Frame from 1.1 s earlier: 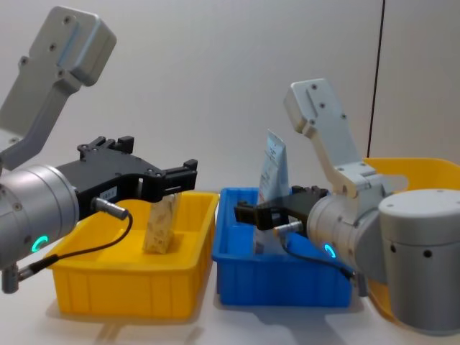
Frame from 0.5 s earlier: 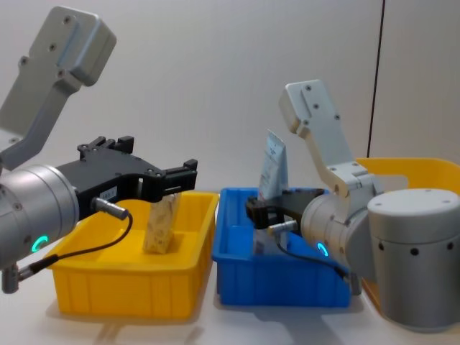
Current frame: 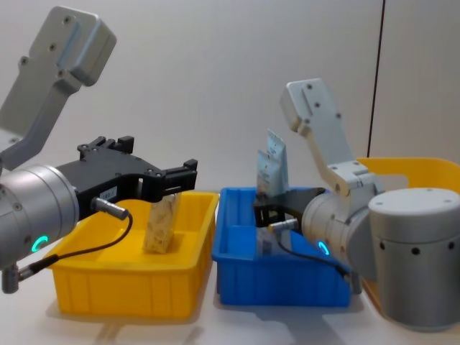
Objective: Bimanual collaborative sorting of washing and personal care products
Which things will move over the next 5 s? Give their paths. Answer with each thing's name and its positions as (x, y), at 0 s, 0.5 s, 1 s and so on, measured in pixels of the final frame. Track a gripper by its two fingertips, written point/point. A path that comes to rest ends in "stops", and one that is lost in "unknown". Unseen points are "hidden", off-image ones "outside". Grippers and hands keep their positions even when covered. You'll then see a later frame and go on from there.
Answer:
light blue and white tube: (272, 212) (308, 159) (343, 106) (378, 53) (428, 95) (442, 132) (445, 168) (449, 205) (442, 208) (434, 210) (417, 226)
right gripper: (259, 206)/(275, 201) (298, 145)/(313, 141) (337, 84)/(352, 82) (377, 24)/(391, 23) (421, 70)/(437, 70) (431, 103)/(450, 103) (432, 133)/(455, 132) (433, 162)/(459, 162) (421, 154)/(459, 155) (409, 146)/(459, 147) (398, 110)/(457, 114)

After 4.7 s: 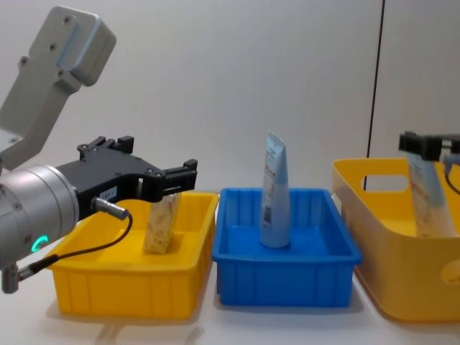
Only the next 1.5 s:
light blue and white tube: (431, 211) (408, 235) stops
right gripper: (404, 142)/(459, 144) (395, 89)/(454, 94) (394, 79)/(454, 85) (393, 70)/(453, 76)

